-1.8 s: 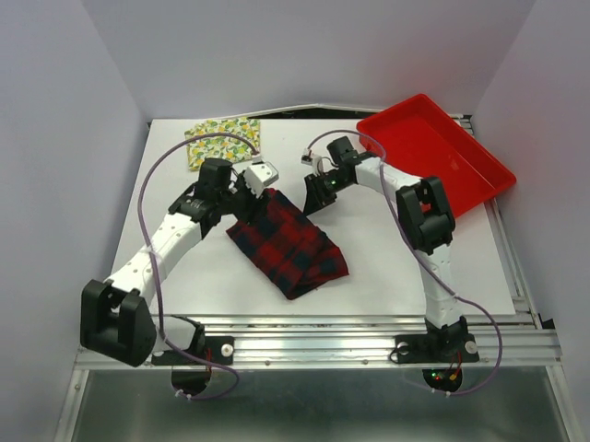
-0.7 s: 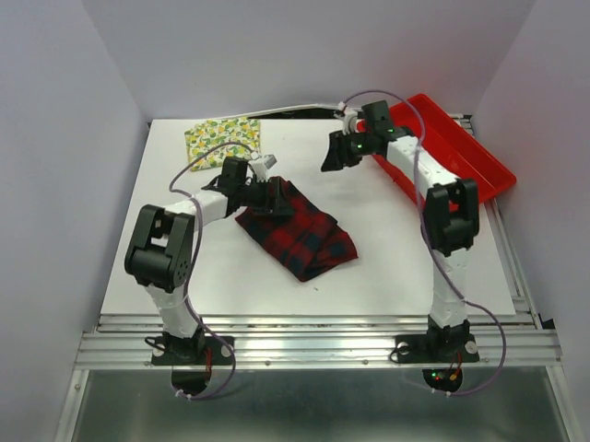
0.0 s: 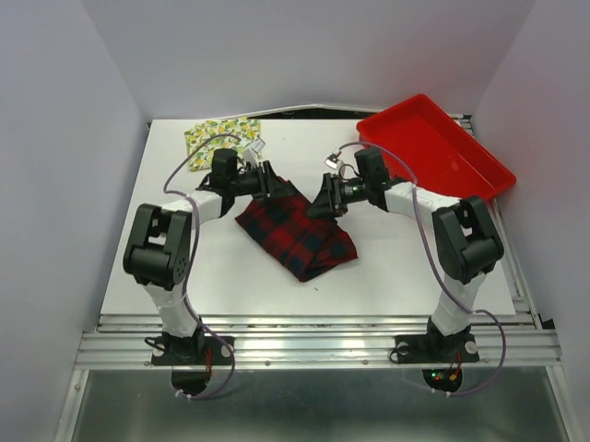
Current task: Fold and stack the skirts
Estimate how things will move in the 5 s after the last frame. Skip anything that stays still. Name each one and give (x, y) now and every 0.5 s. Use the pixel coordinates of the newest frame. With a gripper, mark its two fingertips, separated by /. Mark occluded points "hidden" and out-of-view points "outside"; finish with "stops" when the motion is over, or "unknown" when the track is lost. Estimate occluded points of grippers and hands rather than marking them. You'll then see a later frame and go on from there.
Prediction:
red plaid skirt: (297, 229) (298, 220) (306, 222) (306, 224) (309, 225) (316, 230) (317, 231) (316, 231) (314, 231) (308, 228) (306, 227)
robot's left gripper: (288, 192)/(293, 191) (280, 205)/(284, 202) (256, 176)/(274, 177) (242, 191)/(260, 185) (253, 221)/(264, 216) (249, 223)/(266, 218) (200, 212)/(217, 197) (197, 217)/(214, 200) (216, 227)/(230, 215) (237, 234)/(253, 225) (261, 223)/(275, 220)
robot's right gripper: (305, 215)/(309, 218) (309, 219)/(314, 217) (317, 227)/(321, 220) (303, 193)/(318, 184) (297, 185)/(313, 175) (286, 175)/(301, 168) (249, 213)/(263, 205) (260, 224)/(273, 216) (266, 217)/(266, 217) (258, 204)/(258, 204) (257, 203)/(257, 203)

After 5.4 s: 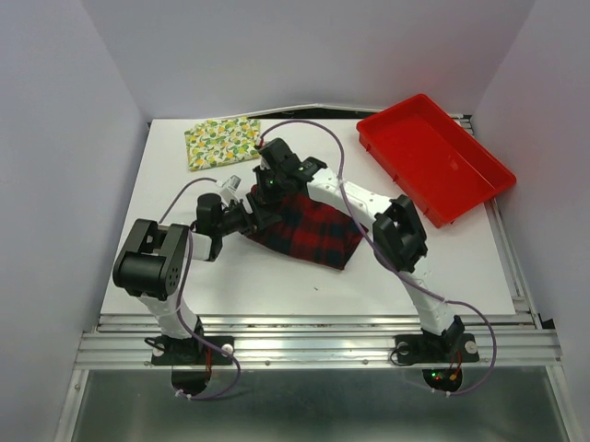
red plaid skirt: (306, 227) (311, 218) (305, 193) (292, 150) (264, 115) (260, 111) (233, 121) (216, 133) (211, 136) stops
robot's left gripper: (270, 221)/(282, 216) (287, 211)/(289, 210) (283, 193)/(285, 193) (273, 139)/(276, 140) (250, 109)/(254, 109) (247, 103)/(251, 104) (213, 115)/(216, 116) (190, 145)/(193, 144) (175, 147)/(192, 142) (153, 123)/(175, 123) (163, 142)/(184, 141)
robot's right gripper: (257, 202)/(257, 202) (261, 195)/(262, 194) (292, 138)/(321, 135) (334, 150)/(362, 148) (330, 158)/(357, 157) (329, 158)/(355, 157) (329, 159)/(355, 157) (330, 165)/(356, 164) stops

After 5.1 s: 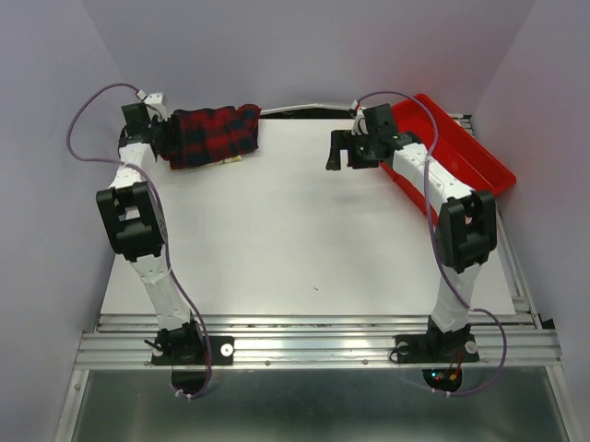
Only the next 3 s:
robot's left gripper: (162, 145)/(185, 143) (162, 149)/(184, 137) (162, 152)/(178, 134) (170, 133)/(186, 120) (168, 126)/(190, 122) (119, 122)/(148, 115) (165, 152)/(198, 158)
robot's right gripper: (327, 168)/(352, 166) (327, 168)/(352, 166) (326, 173)/(351, 171) (327, 174)/(352, 172) (327, 176)/(352, 173) (330, 175)/(355, 172) (377, 192)/(405, 190)

